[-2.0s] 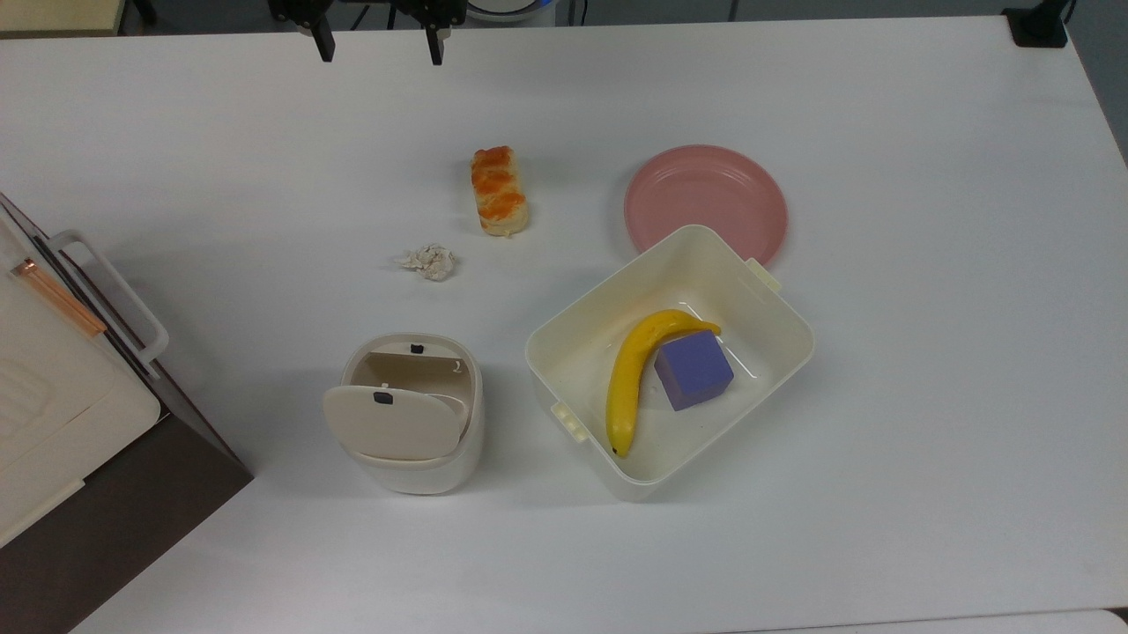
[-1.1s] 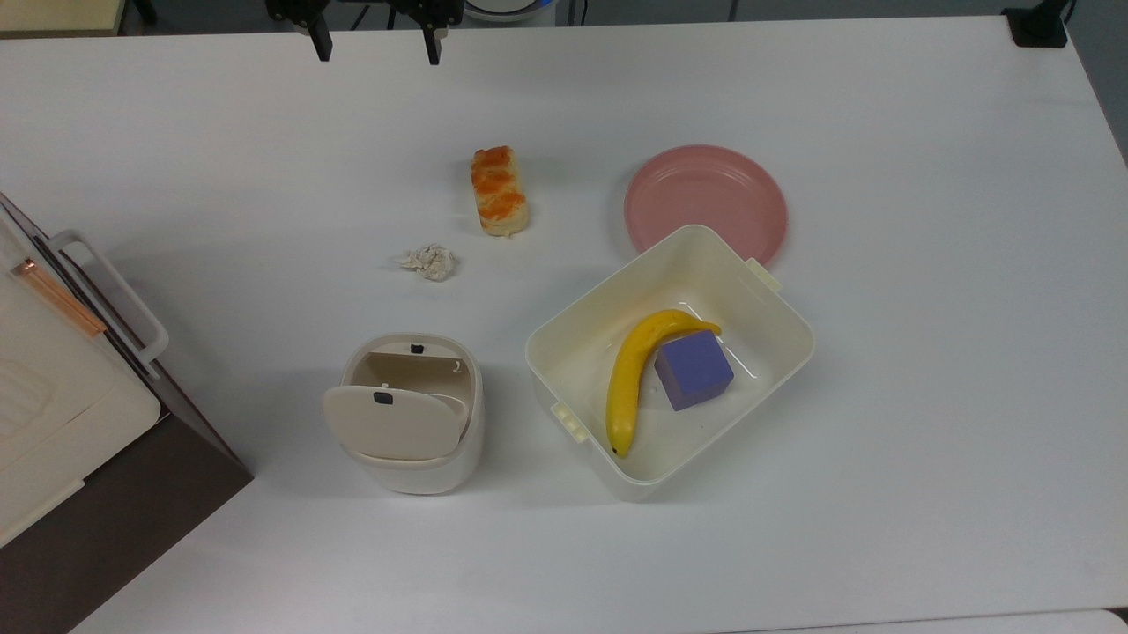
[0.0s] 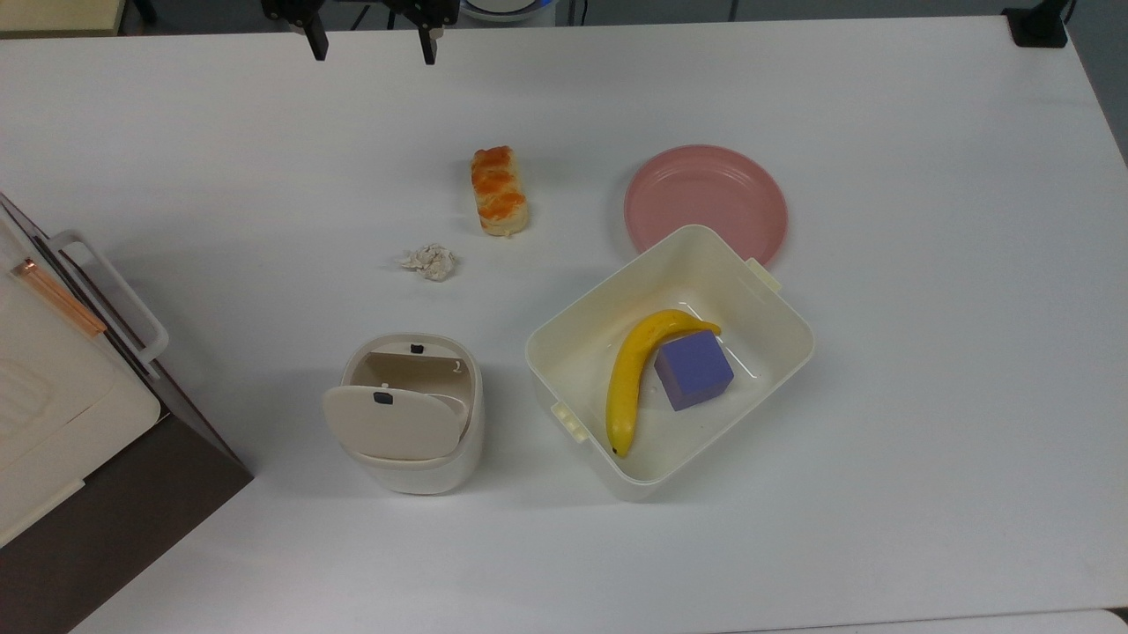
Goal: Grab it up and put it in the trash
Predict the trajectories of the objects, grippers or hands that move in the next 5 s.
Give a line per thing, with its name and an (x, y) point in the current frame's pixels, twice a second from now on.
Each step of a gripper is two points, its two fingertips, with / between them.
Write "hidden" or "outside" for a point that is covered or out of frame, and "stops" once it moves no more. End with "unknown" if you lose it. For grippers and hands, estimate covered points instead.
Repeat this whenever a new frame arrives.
gripper: (333, 69)/(426, 69) (333, 69)/(426, 69) (333, 66)/(425, 67) (332, 66)/(425, 66) (338, 66)/(430, 66) (399, 126)/(485, 126) (418, 224)/(491, 244) (408, 224)/(476, 245) (404, 235)/(468, 256) (411, 252)/(467, 270) (430, 264)/(442, 267)

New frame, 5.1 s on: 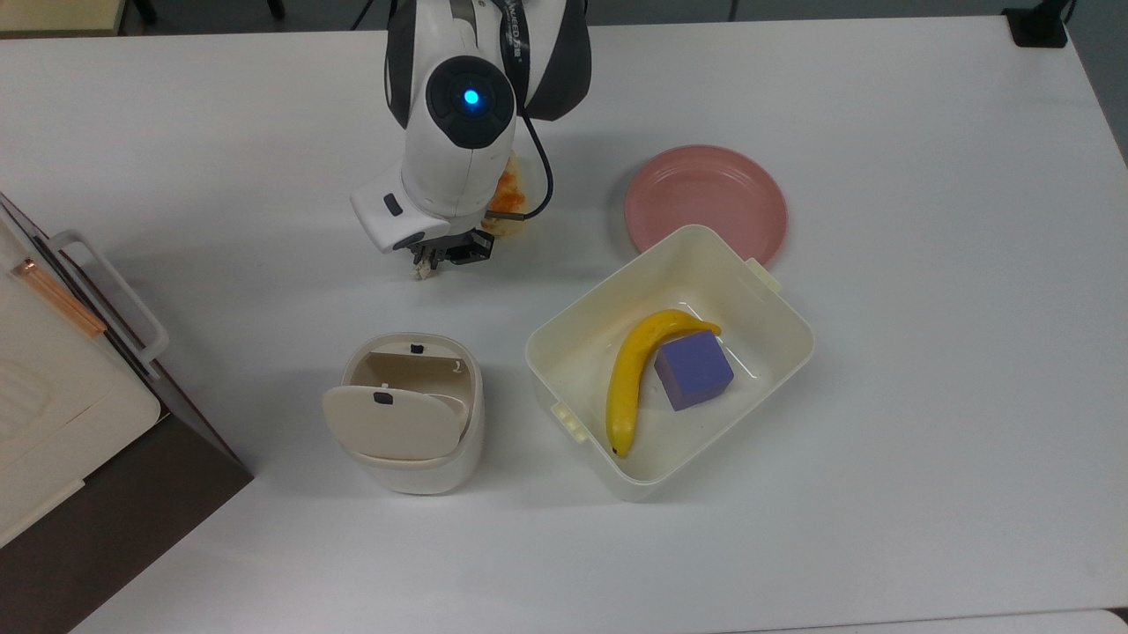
crumpled white paper: (425, 264) (416, 252) (360, 275) (381, 330) (390, 360) hidden hidden hidden hidden hidden hidden
gripper: (430, 264)/(442, 268) (425, 248)/(439, 249) (372, 266)/(386, 268) (394, 324)/(407, 329) (411, 352)/(423, 358) (399, 354)/(428, 371) (371, 330)/(445, 371) (319, 225)/(410, 246) (290, 132)/(385, 142) (309, 72)/(405, 74) (345, 76)/(437, 78)

